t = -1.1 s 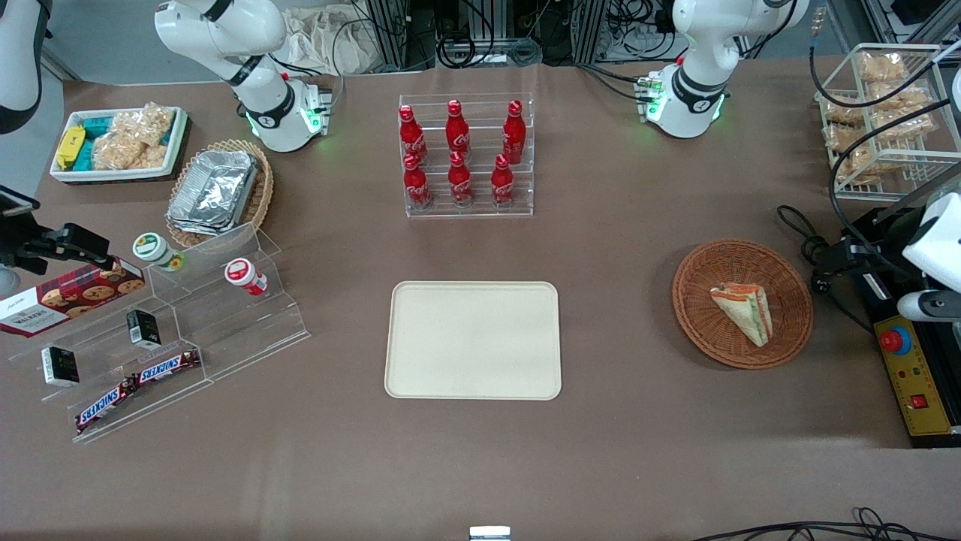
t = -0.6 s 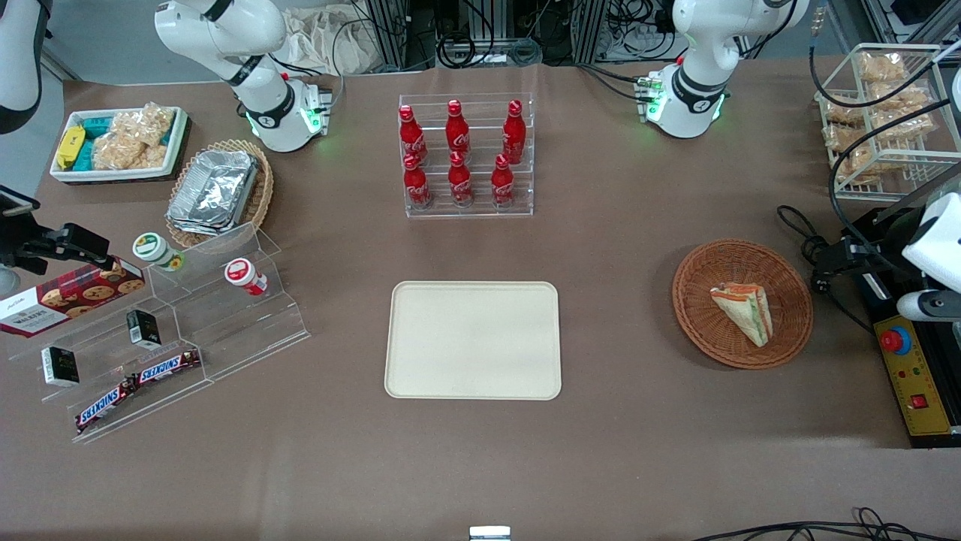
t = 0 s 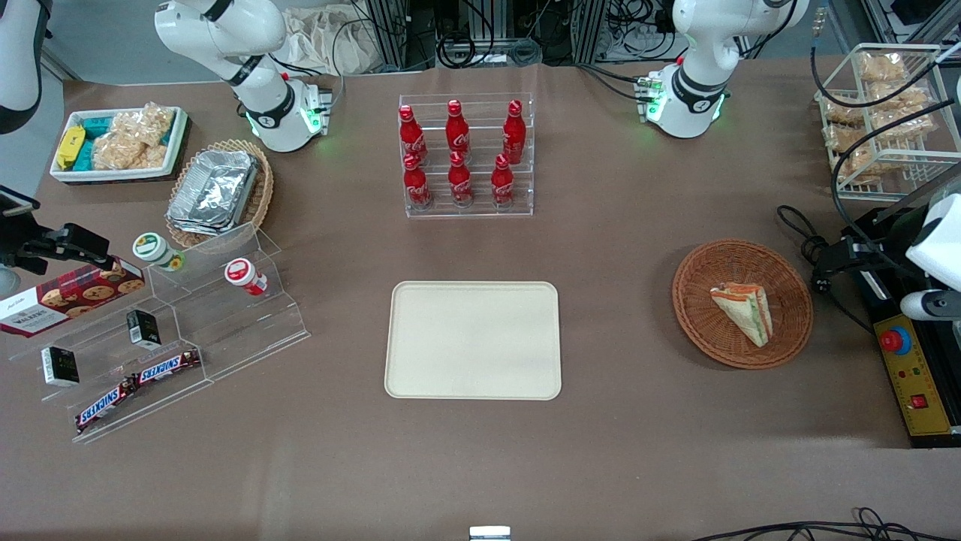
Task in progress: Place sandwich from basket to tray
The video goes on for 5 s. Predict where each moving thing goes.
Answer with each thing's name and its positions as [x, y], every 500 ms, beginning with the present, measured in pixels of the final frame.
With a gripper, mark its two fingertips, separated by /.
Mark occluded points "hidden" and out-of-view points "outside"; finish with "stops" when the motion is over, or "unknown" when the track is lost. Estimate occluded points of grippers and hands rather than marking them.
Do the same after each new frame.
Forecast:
wrapped triangular sandwich: [745, 311] [745, 311] [745, 311] [745, 311] [745, 311] [745, 311] [745, 311] [745, 311] [745, 311] [745, 311] [760, 298]
right gripper: [817, 274]/[824, 252] [801, 291]/[817, 271] [774, 314]/[796, 292] [743, 329]/[765, 304] [732, 325]/[757, 302] [734, 323]/[760, 301] [735, 326]/[760, 302] [737, 326]/[761, 304] [736, 321]/[759, 302] [737, 315]/[756, 302] [754, 301]/[771, 289]

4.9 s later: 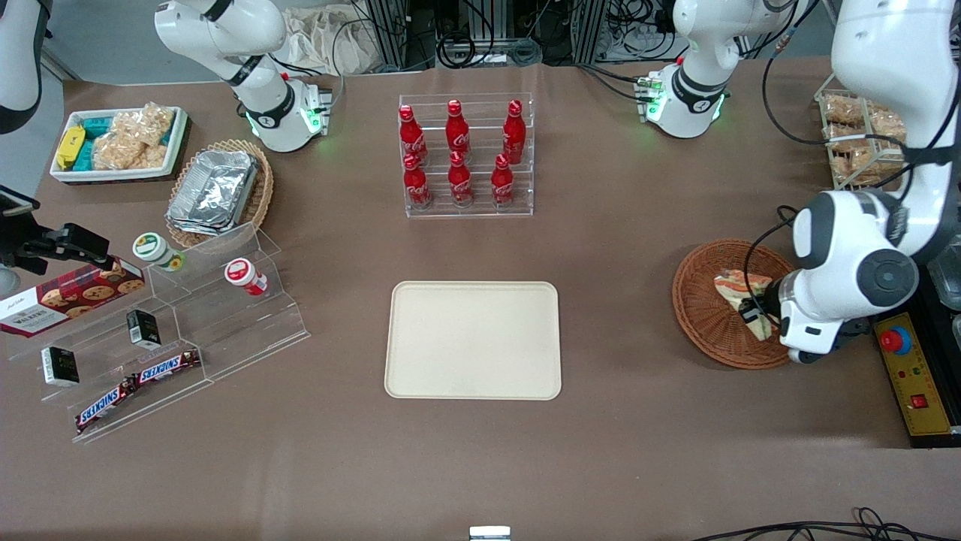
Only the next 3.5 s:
wrapped triangular sandwich: [748, 302] [791, 287] [668, 310] hidden hidden hidden [532, 340] [532, 340]
right gripper: [742, 308]/[758, 296] [784, 284]/[802, 270] [658, 293]/[680, 290] [605, 311]/[626, 309] [551, 329]/[573, 329] [520, 340]/[544, 340] [510, 332]/[547, 332] [628, 314]/[664, 311]

